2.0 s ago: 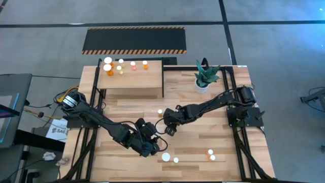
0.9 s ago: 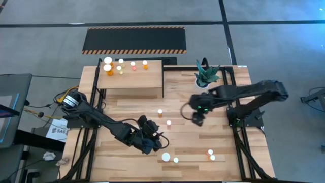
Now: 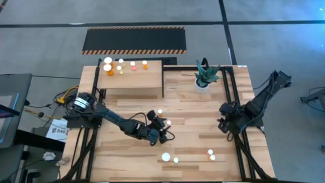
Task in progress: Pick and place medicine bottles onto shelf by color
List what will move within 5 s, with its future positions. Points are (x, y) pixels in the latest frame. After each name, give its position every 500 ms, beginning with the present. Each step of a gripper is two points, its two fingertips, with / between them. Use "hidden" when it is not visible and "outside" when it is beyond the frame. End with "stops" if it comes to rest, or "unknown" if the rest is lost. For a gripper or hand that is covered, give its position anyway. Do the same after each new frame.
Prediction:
small pink medicine bottle: (169, 125) (169, 125) (169, 125) (170, 124) (172, 123) (177, 121) (176, 110) (165, 99) (152, 92) (142, 85) (138, 74)
robot's left gripper: (167, 120)/(170, 126) (168, 119)/(171, 126) (168, 120)/(172, 125) (169, 120)/(171, 124) (172, 121)/(174, 123) (176, 120)/(178, 123) (178, 106)/(180, 108) (159, 92)/(162, 94) (141, 87)/(144, 88) (140, 83)/(143, 84) (136, 72)/(140, 73)

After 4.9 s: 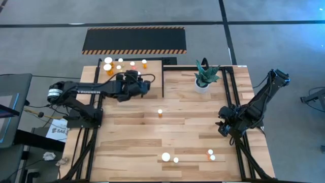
small pink medicine bottle: (139, 75) (136, 71) (134, 72) (133, 73) (132, 72) stops
robot's left gripper: (137, 75)/(140, 75) (134, 69)/(137, 70) (130, 70)/(133, 70) (131, 71)/(134, 71) (130, 71)/(134, 71) (131, 69)/(134, 69) stops

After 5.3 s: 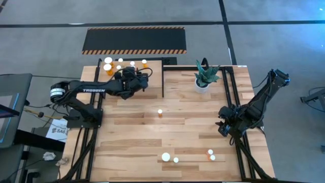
robot's left gripper: (131, 68)/(137, 68) (129, 66)/(135, 66) (130, 67)/(136, 68) (146, 85)/(150, 90) (147, 108)/(150, 114) (154, 108)/(159, 115) (158, 108)/(163, 114) (159, 106)/(163, 112) (160, 107)/(163, 111) stops

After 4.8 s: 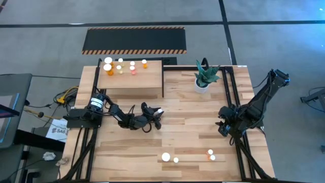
small orange medicine bottle: (160, 113) (160, 113) (160, 111) (156, 97) (150, 81) (147, 74) (145, 74) (144, 71) stops
robot's left gripper: (161, 108)/(164, 111) (161, 108)/(164, 111) (162, 107)/(164, 110) (159, 93)/(161, 95) (150, 74)/(153, 75) (147, 69)/(150, 70) (145, 69)/(148, 70) (144, 67)/(147, 68) stops

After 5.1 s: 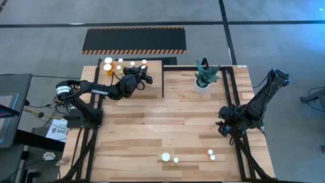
robot's left gripper: (144, 66)/(147, 67) (144, 67)/(147, 68) (143, 66)/(147, 67) (142, 65)/(148, 67) (142, 63)/(148, 65) (141, 58)/(147, 61) (147, 66)/(152, 73) (156, 89)/(159, 97) (166, 136)/(167, 145) (160, 154)/(160, 163) (163, 154)/(163, 166)

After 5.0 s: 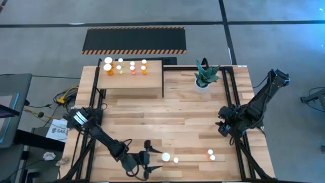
large amber medicine bottle: (166, 157) (167, 157) (167, 152) (168, 139) (169, 125) (154, 110) (129, 95) (112, 85) (109, 84) (108, 82) (109, 80)
robot's left gripper: (163, 154)/(163, 166) (168, 149)/(169, 161) (170, 147)/(170, 157) (172, 148)/(172, 152) (176, 125)/(178, 131) (158, 101)/(162, 106) (126, 85)/(131, 88) (110, 82)/(115, 84) (106, 81)/(112, 82) (105, 79)/(111, 80) (106, 78)/(111, 78)

